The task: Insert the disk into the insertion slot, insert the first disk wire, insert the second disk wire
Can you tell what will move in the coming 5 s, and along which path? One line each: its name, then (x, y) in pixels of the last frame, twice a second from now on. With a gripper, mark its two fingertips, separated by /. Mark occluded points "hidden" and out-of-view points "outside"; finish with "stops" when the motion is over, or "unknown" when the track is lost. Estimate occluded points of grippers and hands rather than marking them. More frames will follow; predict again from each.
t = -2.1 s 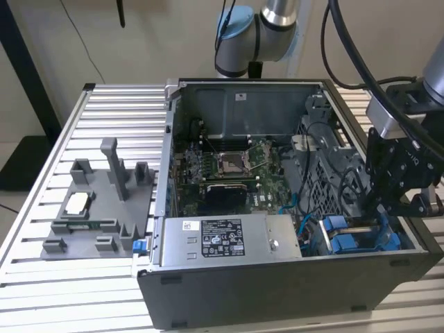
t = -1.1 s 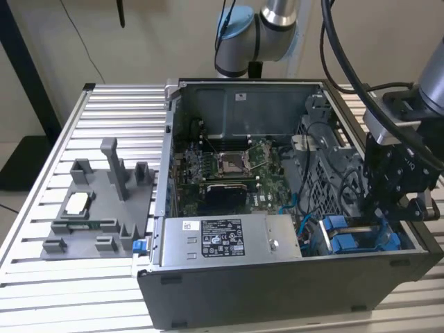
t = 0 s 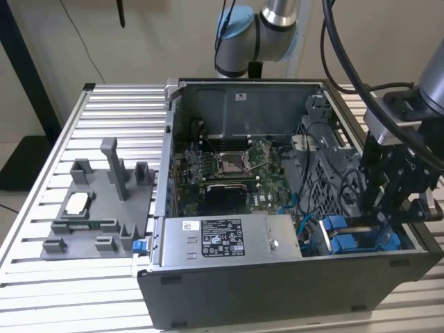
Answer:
black two-finger gripper: (360, 205)/(368, 222) (361, 202)/(370, 220) (363, 200)/(372, 217) (365, 195)/(374, 213) (368, 191)/(378, 210) (371, 188)/(381, 206) (372, 186)/(382, 204) (373, 186)/(382, 204) (374, 186)/(383, 204) (375, 185)/(384, 203) (377, 185)/(387, 203)

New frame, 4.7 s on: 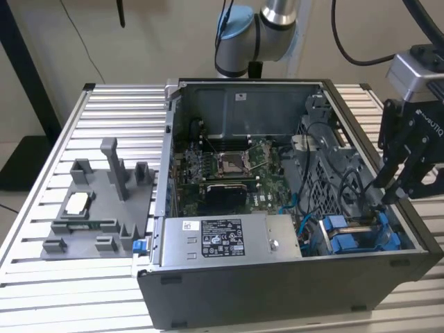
black two-finger gripper: (376, 185)/(386, 203) (378, 185)/(387, 202) (380, 183)/(389, 201) (381, 181)/(390, 198) (382, 181)/(391, 198) (384, 181)/(392, 198) (385, 181)/(393, 198) (386, 181)/(395, 198) (387, 184)/(393, 198) (388, 187)/(391, 196) (388, 187)/(391, 196)

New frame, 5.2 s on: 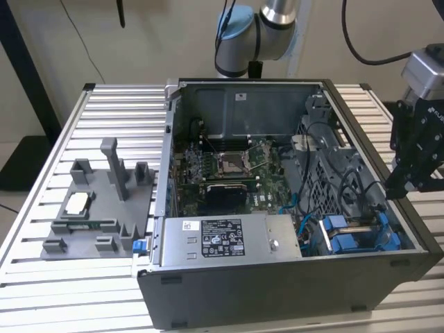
black cable connector: (391, 190) (390, 190) (389, 190) (389, 191) (388, 191) (388, 191) (386, 189) (382, 187) (378, 185) (373, 179) (367, 175)
black two-finger gripper: (388, 187)/(391, 196) (387, 188)/(390, 197) (387, 188)/(389, 197) (386, 189)/(389, 198) (386, 189)/(388, 198) (386, 189)/(388, 198) (383, 187)/(385, 196) (379, 185)/(381, 194) (375, 182)/(377, 191) (371, 177)/(373, 186) (364, 173)/(367, 182)

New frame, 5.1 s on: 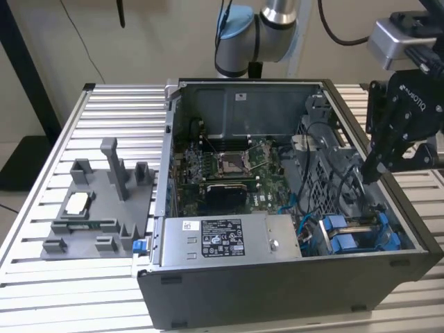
black cable connector: (366, 174) (357, 174) (355, 176) (353, 179) (352, 182) (352, 182) (352, 182) (352, 183) (353, 186) (354, 191) (354, 198)
black two-finger gripper: (363, 172)/(366, 181) (354, 172)/(357, 181) (352, 174)/(355, 183) (351, 177)/(353, 186) (350, 180)/(352, 189) (349, 180)/(352, 189) (349, 180)/(352, 189) (349, 181)/(352, 190) (351, 184)/(353, 193) (351, 189)/(354, 198) (352, 195)/(354, 203)

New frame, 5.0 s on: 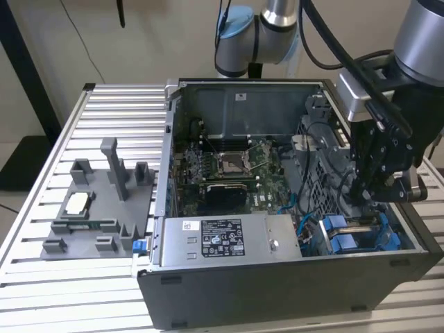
black cable connector: (354, 198) (354, 202) (355, 205) (355, 207) (356, 209) (356, 211) stops
black two-finger gripper: (352, 195)/(354, 203) (352, 199)/(354, 208) (352, 203)/(355, 211) (353, 205)/(355, 213) (353, 207)/(356, 215) (354, 209)/(356, 217) stops

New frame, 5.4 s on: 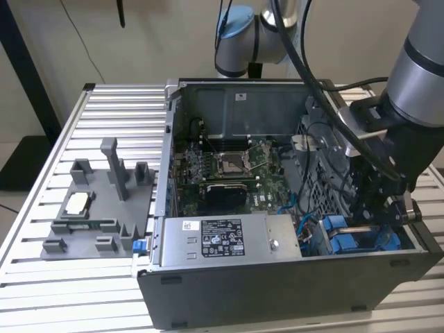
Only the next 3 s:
black two-finger gripper: (353, 212)/(356, 221) (356, 205)/(359, 215) (358, 200)/(362, 212) (360, 199)/(366, 212) (364, 196)/(369, 208) (367, 191)/(373, 203) (370, 185)/(377, 198)

